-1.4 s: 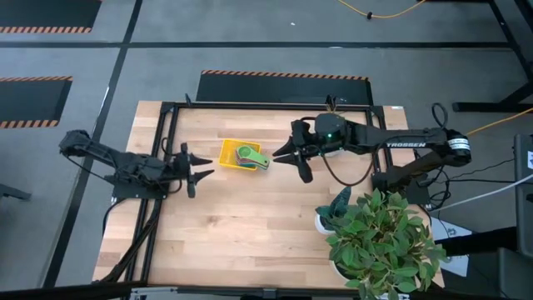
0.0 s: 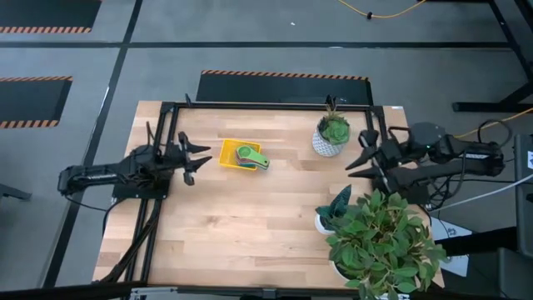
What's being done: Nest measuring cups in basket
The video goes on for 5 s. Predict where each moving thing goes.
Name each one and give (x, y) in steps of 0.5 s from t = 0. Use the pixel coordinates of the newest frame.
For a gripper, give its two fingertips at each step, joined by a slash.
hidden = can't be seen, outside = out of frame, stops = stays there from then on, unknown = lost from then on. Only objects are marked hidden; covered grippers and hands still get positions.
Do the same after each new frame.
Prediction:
robot's right gripper: (348, 175)/(345, 170) (368, 176)/(365, 171) (361, 182)/(359, 178) (350, 187)/(348, 182) (342, 191)/(339, 186) (337, 182)/(335, 178) stops

